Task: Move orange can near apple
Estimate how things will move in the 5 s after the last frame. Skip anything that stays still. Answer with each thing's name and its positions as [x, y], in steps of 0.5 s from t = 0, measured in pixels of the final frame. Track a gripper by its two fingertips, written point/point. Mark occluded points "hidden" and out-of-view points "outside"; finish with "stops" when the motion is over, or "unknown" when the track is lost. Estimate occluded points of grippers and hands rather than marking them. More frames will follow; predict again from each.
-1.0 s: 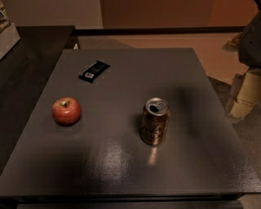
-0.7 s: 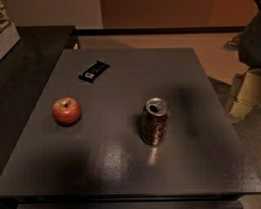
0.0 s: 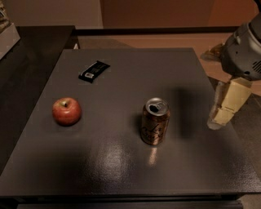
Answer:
orange soda can: [155, 121] [155, 121] [155, 121] [155, 121] [152, 118] [144, 113] [126, 109] [109, 106] [97, 102] stops
robot gripper with beige fingers: [201, 57]/[212, 127] [182, 67]/[195, 137] [161, 77]/[175, 146] [149, 84]/[160, 143] [140, 97]/[147, 129] [133, 96]/[137, 122] [115, 91]/[118, 117] [97, 88]/[100, 113] [85, 84]/[88, 109] stops

